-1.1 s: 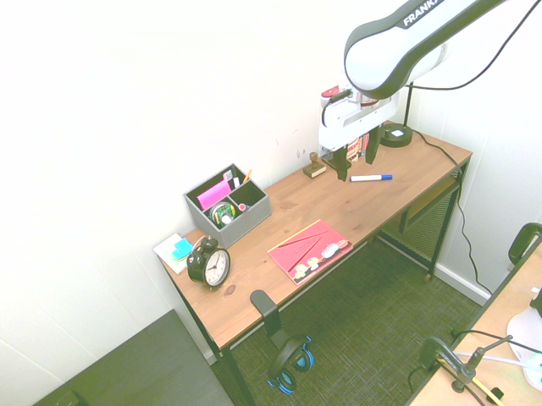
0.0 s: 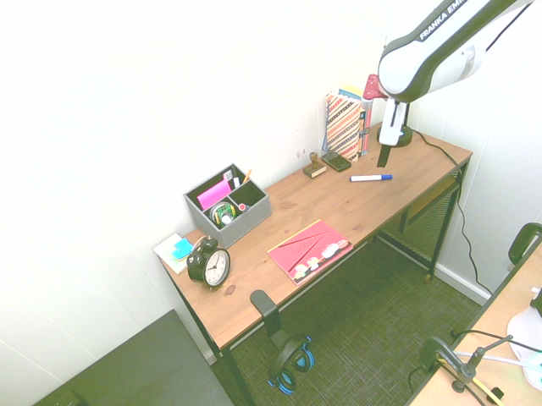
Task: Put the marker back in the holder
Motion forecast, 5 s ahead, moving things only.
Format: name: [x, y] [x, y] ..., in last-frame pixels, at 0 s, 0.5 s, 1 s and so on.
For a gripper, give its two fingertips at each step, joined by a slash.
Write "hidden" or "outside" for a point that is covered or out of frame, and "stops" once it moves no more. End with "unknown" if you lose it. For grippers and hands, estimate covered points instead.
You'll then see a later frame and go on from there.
white marker with blue cap: [371, 178] [371, 178] [371, 178] [371, 177] [371, 174] [366, 164] [360, 153] [324, 165] [288, 176] [255, 180] [252, 191]
gripper: [385, 146]/[380, 165] [398, 163]/[394, 181] [392, 166]/[387, 183] [388, 169]/[384, 181] [390, 175]/[388, 179] [389, 174]/[389, 175] [380, 157]/[379, 158] [350, 160]/[349, 161] [293, 180]/[290, 180] [262, 179]/[259, 178] [260, 193]/[258, 193]

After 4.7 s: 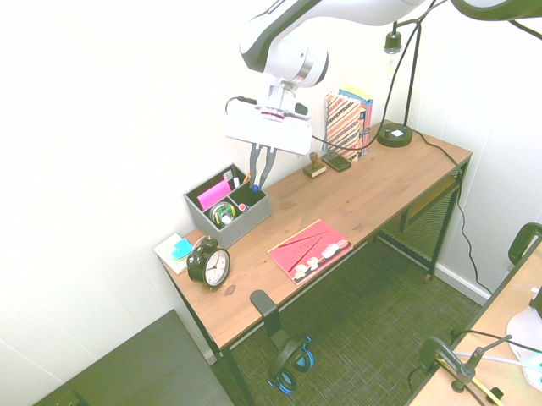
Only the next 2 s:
white marker with blue cap: [253, 187] [251, 195] [248, 206] stops
gripper: [259, 187]/[257, 187] [255, 194]/[253, 193] [254, 200]/[248, 198] [282, 183]/[261, 184] [338, 152]/[314, 162]

